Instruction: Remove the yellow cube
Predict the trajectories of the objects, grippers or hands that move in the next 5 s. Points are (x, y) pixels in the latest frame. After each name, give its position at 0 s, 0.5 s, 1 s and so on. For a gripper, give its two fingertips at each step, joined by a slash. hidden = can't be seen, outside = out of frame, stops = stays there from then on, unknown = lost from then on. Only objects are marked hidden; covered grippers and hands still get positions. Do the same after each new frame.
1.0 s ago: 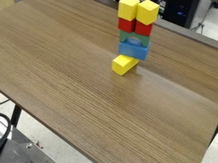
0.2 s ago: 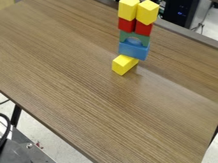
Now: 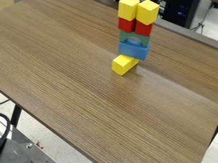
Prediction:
yellow cube: (129, 9) (129, 9) (129, 9) (129, 9) (129, 9) (129, 9) (130, 8) (131, 7) (130, 4) (126, 1) (102, 0)
black robot gripper: outside outside outside outside outside (124, 4)/(136, 0) (125, 8)/(135, 0) (126, 9)/(135, 0) (126, 5)/(135, 0) outside outside

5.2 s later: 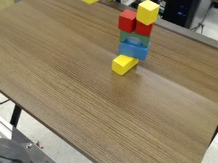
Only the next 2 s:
yellow cube: (90, 0) (68, 12) (63, 28) (60, 29) (59, 30)
black robot gripper: outside (56, 15)/(71, 10) (56, 28)/(70, 23) (53, 30)/(67, 24) (51, 32)/(65, 24)

